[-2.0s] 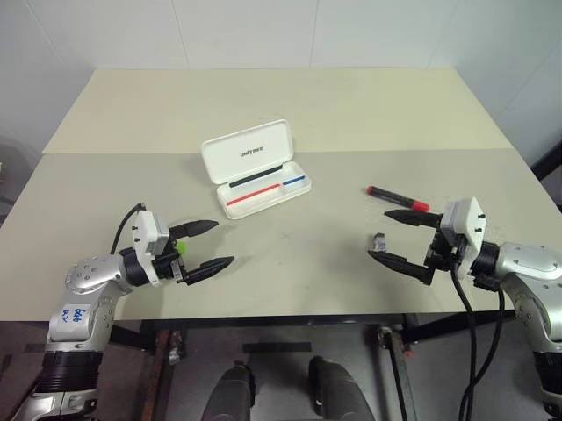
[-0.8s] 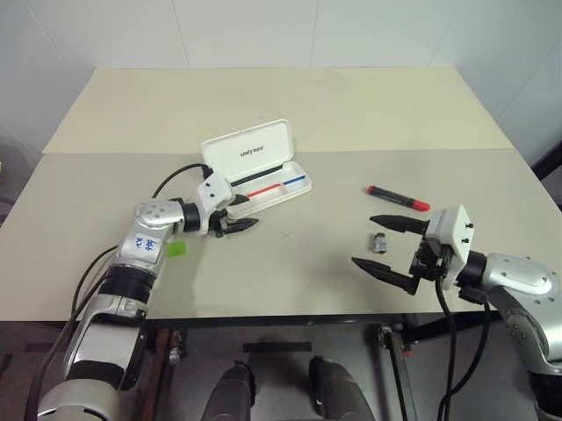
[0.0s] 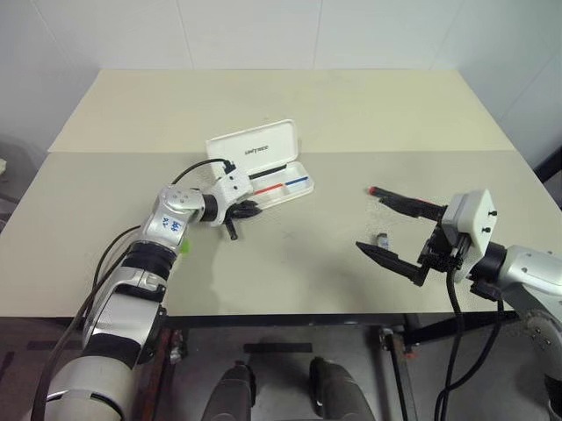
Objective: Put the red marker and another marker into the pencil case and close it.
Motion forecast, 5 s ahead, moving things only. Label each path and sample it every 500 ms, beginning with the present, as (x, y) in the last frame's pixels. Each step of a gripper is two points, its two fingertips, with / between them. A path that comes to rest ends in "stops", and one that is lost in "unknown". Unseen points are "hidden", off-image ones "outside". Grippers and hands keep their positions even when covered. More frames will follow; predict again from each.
white pencil case: (260, 169) (271, 175) (285, 209) (288, 210) (288, 210) (281, 210) (279, 210) (277, 210) (275, 210) (272, 210) (269, 210)
red and black marker: (399, 198) (399, 198) (399, 198) (399, 198) (399, 198) (393, 196) (390, 196) (388, 198) (385, 202) (353, 202) (321, 202)
green highlighter marker: (155, 253) (155, 253) (155, 253) (155, 253) (155, 253) (147, 256) (144, 258) (142, 259) (140, 260) (137, 260) (135, 261)
small gray eraser: (380, 242) (380, 242) (380, 242) (380, 242) (380, 242) (375, 241) (373, 240) (371, 239) (370, 239) (367, 238) (364, 237)
left gripper: (258, 203)/(263, 210) (264, 213)/(269, 220) (267, 246)/(270, 253) (280, 240)/(281, 268) (283, 233)/(284, 270) (259, 202)/(262, 242) (242, 190)/(248, 233) (233, 191)/(242, 236) (227, 193)/(237, 239) (217, 202)/(227, 244) (208, 210)/(217, 250)
right gripper: (378, 200)/(356, 243) (374, 194)/(355, 238) (374, 196)/(353, 240) (370, 202)/(348, 244) (378, 196)/(359, 235) (385, 177)/(369, 207) (387, 175)/(372, 198) (386, 187)/(373, 206) (385, 198)/(371, 216) (352, 198)/(344, 213) (320, 197)/(316, 210)

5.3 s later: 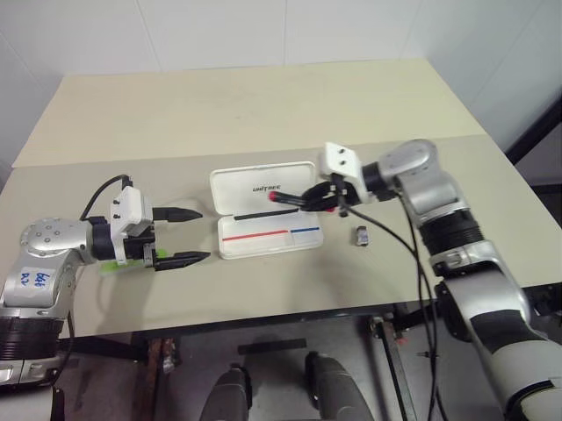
white pencil case: (268, 210) (270, 210) (271, 210) (272, 209) (274, 209) (276, 209) (280, 209) stops
red and black marker: (302, 203) (275, 216) (276, 222) (278, 222) (280, 221) (281, 220) (285, 220) stops
green highlighter marker: (133, 261) (136, 260) (137, 259) (139, 258) (140, 257) (142, 256) (155, 253) (177, 239) (231, 231) (247, 234) (263, 237)
small gray eraser: (363, 236) (364, 236) (365, 237) (366, 237) (368, 238) (369, 238) (372, 239) (377, 241) stops
left gripper: (203, 216)/(211, 253) (196, 222)/(205, 258) (198, 222)/(208, 258) (186, 227)/(196, 262) (163, 234)/(173, 266) (141, 242)/(151, 271) (147, 249)/(154, 262) (168, 235)/(175, 250) (223, 225)/(228, 241) (243, 224)/(247, 245) (264, 223)/(265, 248)
right gripper: (300, 196)/(299, 208) (272, 211)/(271, 220) (253, 200)/(255, 228) (264, 196)/(266, 238) (301, 206)/(302, 250) (339, 217)/(337, 262) (342, 209)/(340, 256) (342, 207)/(338, 254) (340, 210)/(332, 255) (343, 212)/(332, 256) (347, 213)/(333, 256)

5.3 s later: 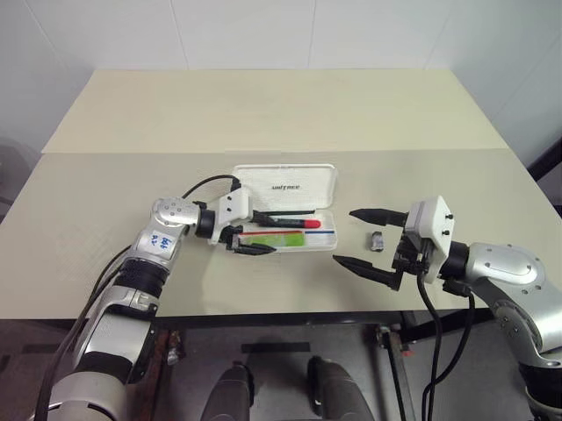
small gray eraser: (377, 241) (377, 241) (377, 241) (373, 237) (363, 226) (353, 216) (334, 217) (323, 229) (316, 236) stops
left gripper: (276, 223)/(277, 250) (266, 214)/(268, 246) (254, 202)/(256, 237) (250, 196)/(251, 233) (253, 194)/(254, 231) (256, 191)/(257, 230) (253, 194)/(255, 233) (249, 196)/(253, 234) (243, 196)/(247, 231) (223, 189)/(227, 212) (204, 182)/(208, 193)
right gripper: (349, 213)/(333, 256) (361, 218)/(340, 245) (377, 225)/(349, 232) (378, 228)/(353, 229) (368, 221)/(351, 226) (357, 214)/(350, 223) (334, 208)/(330, 226) (320, 212)/(319, 240) (315, 208)/(314, 240) (338, 203)/(333, 237) (361, 199)/(352, 234)

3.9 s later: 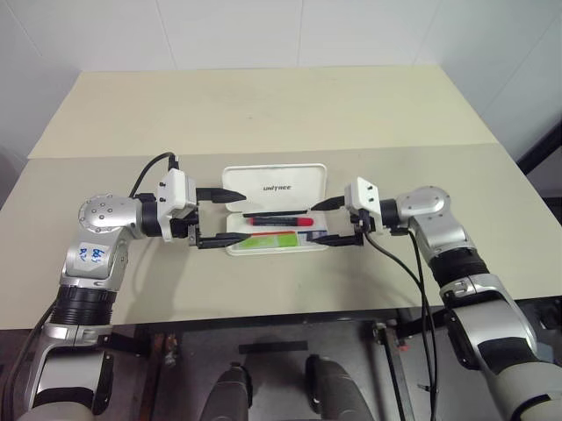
white pencil case: (277, 209) (278, 209) (279, 209) (282, 209) (286, 212) (290, 215) (289, 229) stops
left gripper: (247, 197)/(251, 235) (227, 190)/(231, 216) (208, 184)/(212, 197) (194, 172)/(198, 175) (218, 173)/(221, 176) (242, 174)/(244, 177) (266, 216)/(267, 219) (289, 231)/(290, 234) (283, 205)/(284, 209) (239, 203)/(249, 227) (212, 201)/(227, 239)
right gripper: (311, 209)/(310, 240) (334, 204)/(329, 237) (357, 200)/(348, 235) (375, 196)/(363, 232) (374, 195)/(360, 231) (373, 194)/(358, 230) (371, 191)/(356, 227) (369, 194)/(349, 229) (369, 195)/(348, 228) (370, 196)/(352, 230) (371, 197)/(354, 232)

